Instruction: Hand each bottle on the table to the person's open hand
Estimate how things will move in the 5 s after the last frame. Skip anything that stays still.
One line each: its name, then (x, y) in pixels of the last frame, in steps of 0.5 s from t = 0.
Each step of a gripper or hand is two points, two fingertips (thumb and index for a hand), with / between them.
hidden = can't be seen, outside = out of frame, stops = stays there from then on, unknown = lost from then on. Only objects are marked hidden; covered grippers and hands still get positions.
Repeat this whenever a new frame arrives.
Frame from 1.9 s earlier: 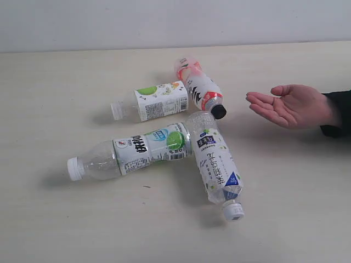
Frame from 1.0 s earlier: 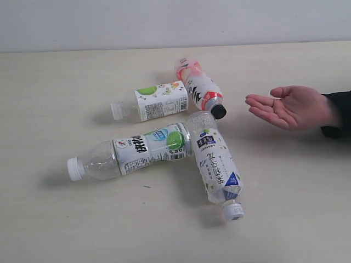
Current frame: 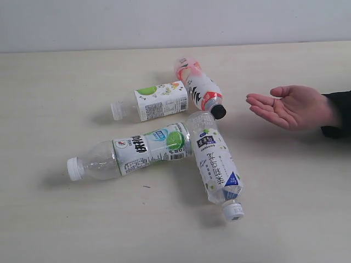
clear bottle with lime label: (132, 152) (132, 152) (132, 152) (132, 152) (132, 152) (131, 151) (140, 145) (208, 110) (264, 75) (290, 68) (292, 88)
person's hand: (270, 92)/(247, 96) (270, 92)/(247, 97) (270, 93)/(247, 97) (271, 91)/(247, 95) (270, 91)/(247, 95) (270, 92)/(246, 96) (270, 92)/(246, 96) (270, 93)/(247, 97) (272, 94)/(247, 99) (274, 96)/(249, 103) (276, 98)/(252, 108)
robot's left gripper: outside outside (96, 105)/(96, 106) (139, 109)/(150, 142) (131, 123)/(141, 155) (132, 138)/(141, 169) (125, 142)/(134, 167) (146, 121)/(175, 133) (255, 45)/(302, 29) (272, 73)/(317, 61) (278, 101)/(317, 88)

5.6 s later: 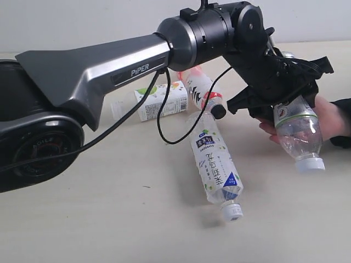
clear bottle with lime label: (294, 112) (298, 111) (302, 109) (308, 105) (314, 100) hidden hidden hidden hidden hidden hidden
person's hand: (280, 100)/(256, 113) (279, 99)/(255, 114) (278, 98)/(252, 115) (278, 97)/(254, 111) (278, 95)/(257, 105) outside outside outside outside (302, 65)/(298, 82) (284, 76)/(276, 90)
robot's left gripper: (280, 120)/(317, 107) (283, 118)/(320, 104) (279, 115)/(332, 98) (283, 99)/(340, 79) (262, 69)/(330, 58) (294, 55)/(299, 56) (290, 33)/(291, 33) (209, 60)/(210, 60) (132, 80)/(133, 80) (53, 88)/(53, 89) (9, 71)/(9, 71)

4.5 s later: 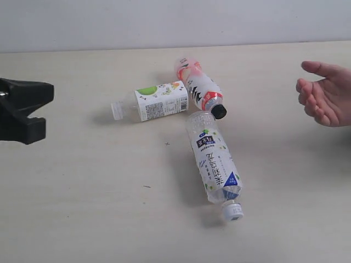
person's hand: (302, 65)/(298, 82) (284, 76)/(276, 90) (276, 89)/(269, 102) (276, 86)/(270, 96) (276, 88)/(271, 100) (276, 89)/(272, 103) (278, 88)/(274, 100) (274, 88)/(266, 99) (270, 90)/(255, 102) (269, 90)/(252, 103) (269, 90)/(252, 103)
robot's left gripper: (53, 88)/(53, 89) (9, 71)/(9, 71) stops
robot's right gripper: outside outside outside outside outside outside outside outside outside outside (278, 129)/(278, 129)

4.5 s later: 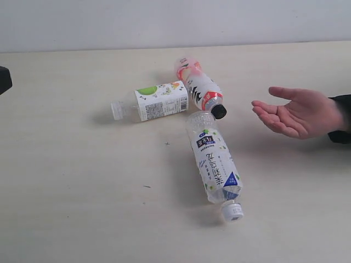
Suntory bottle with white and blue label: (215, 163) (215, 163) (215, 163) (215, 163) (215, 163) (215, 163) (219, 157) (226, 146) (246, 122) (311, 71) (326, 104)
robot's right gripper: outside (278, 129)/(278, 129) (241, 145)/(241, 145) (207, 146)/(239, 137) (190, 152)/(237, 138) (189, 158)/(233, 144) (189, 160)/(230, 147) (198, 162)/(228, 153) (206, 114)/(240, 104) (284, 48)/(327, 40) (296, 92)/(336, 86)

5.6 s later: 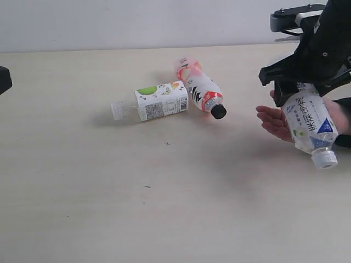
Suntory bottle with white and blue label: (305, 112) (302, 115) (303, 115) (303, 111) (318, 111) hidden hidden hidden hidden hidden hidden
person's hand: (271, 93)/(256, 108) (271, 94)/(257, 109) (271, 95)/(257, 110) (271, 96)/(260, 108) (277, 95)/(274, 106) outside outside outside (302, 105)/(283, 145) (293, 110)/(274, 142) (284, 114)/(264, 139)
robot's right gripper: (278, 102)/(313, 96) (275, 106)/(309, 100) (271, 107)/(312, 99) (292, 49)/(341, 41) outside outside outside outside outside outside (241, 14)/(241, 14)

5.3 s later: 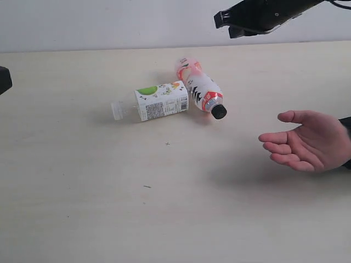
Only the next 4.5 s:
short bottle with white fruit label: (152, 102) (152, 102) (152, 102) (152, 102) (152, 102) (152, 103) (147, 89) (190, 36) (273, 32) (310, 101)
person's hand: (278, 117)/(259, 138) (279, 115)/(261, 136) (277, 119)/(259, 141) (274, 117)/(251, 139) (275, 116)/(251, 135) (276, 119)/(253, 137) (274, 124)/(252, 140) (273, 124)/(252, 140) (272, 117)/(249, 132) (278, 123)/(260, 139)
robot's right gripper: (232, 34)/(232, 34) (203, 53)/(203, 53) (155, 82)/(154, 71) (166, 104)/(156, 62) (167, 116)/(157, 76) (167, 114)/(159, 87) (158, 103)/(159, 75) (183, 51)/(210, 31) (245, 39)/(284, 19) (302, 118)/(349, 104)

